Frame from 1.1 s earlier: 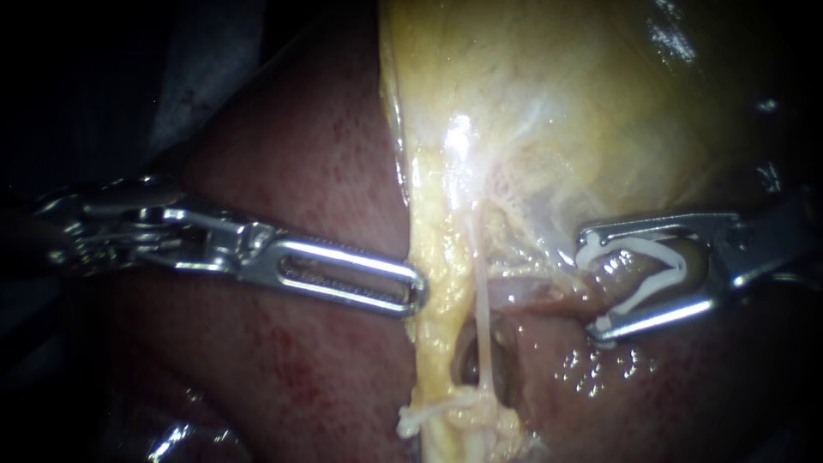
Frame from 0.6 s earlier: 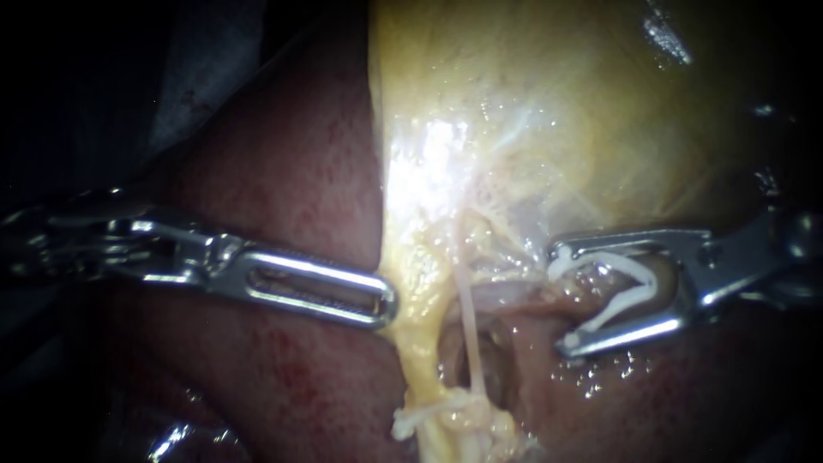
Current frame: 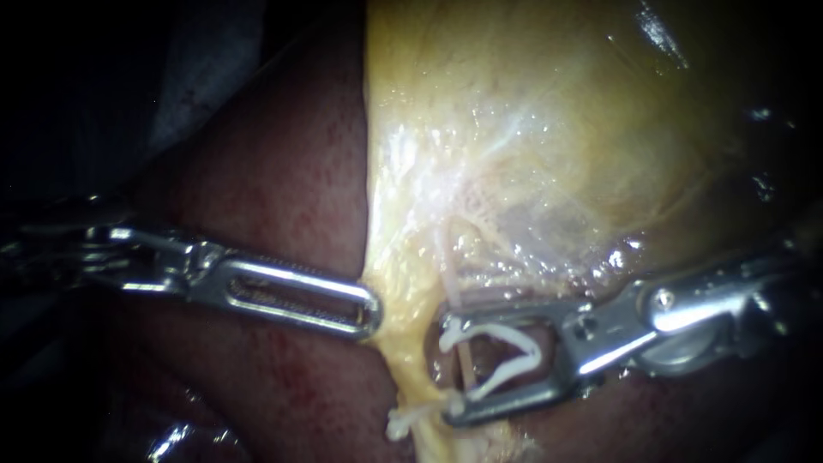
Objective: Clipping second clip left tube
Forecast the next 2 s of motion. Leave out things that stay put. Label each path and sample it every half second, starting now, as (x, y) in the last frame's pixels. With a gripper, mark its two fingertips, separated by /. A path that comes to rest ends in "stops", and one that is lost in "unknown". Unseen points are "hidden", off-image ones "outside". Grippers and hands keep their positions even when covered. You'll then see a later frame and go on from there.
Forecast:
white surgical clip: (490, 361) (463, 374) (437, 386) (417, 396) (410, 403)
left gripper: (377, 315)/(379, 306) (381, 320)/(383, 311) (385, 324)/(387, 315) stops
right gripper: (445, 319)/(449, 418) (418, 336)/(426, 427) (391, 353)/(402, 437) (373, 372)/(384, 438) (370, 394)/(371, 426)

